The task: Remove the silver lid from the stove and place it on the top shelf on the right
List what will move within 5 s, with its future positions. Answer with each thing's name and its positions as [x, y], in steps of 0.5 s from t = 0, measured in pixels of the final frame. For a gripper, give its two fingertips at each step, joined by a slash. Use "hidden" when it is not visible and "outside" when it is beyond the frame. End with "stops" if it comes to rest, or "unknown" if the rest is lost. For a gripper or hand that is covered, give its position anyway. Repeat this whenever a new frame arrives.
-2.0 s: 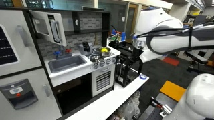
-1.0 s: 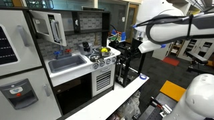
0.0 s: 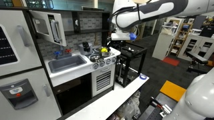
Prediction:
gripper: [119, 50]/[109, 51] [113, 51]/[102, 51] [111, 51]/[101, 50] [106, 52]/[96, 50] [101, 52]/[91, 50] [102, 54]/[92, 51] [105, 56]/[95, 55] [103, 58]/[94, 57] [100, 58]/[93, 57] [97, 58]/[94, 57] [95, 55]/[95, 55]

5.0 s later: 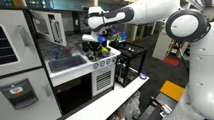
silver lid: [94, 57] [94, 50] [98, 43] [98, 38] [98, 33] [98, 28] [96, 27] [94, 27] [95, 29] stops
gripper: [95, 55]/[95, 55] [95, 49]/[95, 48] [98, 40]/[98, 40] [103, 30]/[102, 30] [102, 28]/[102, 28] [98, 26]/[98, 26] [96, 24]/[96, 24] [95, 25]/[95, 24] [95, 26]/[94, 26] [96, 27]/[93, 26] [98, 24]/[91, 24]

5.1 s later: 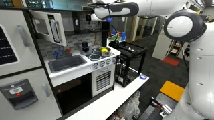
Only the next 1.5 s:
gripper: [98, 23]/[90, 23] [98, 21]/[88, 22] [103, 22]/[93, 24] [107, 31]/[96, 31]

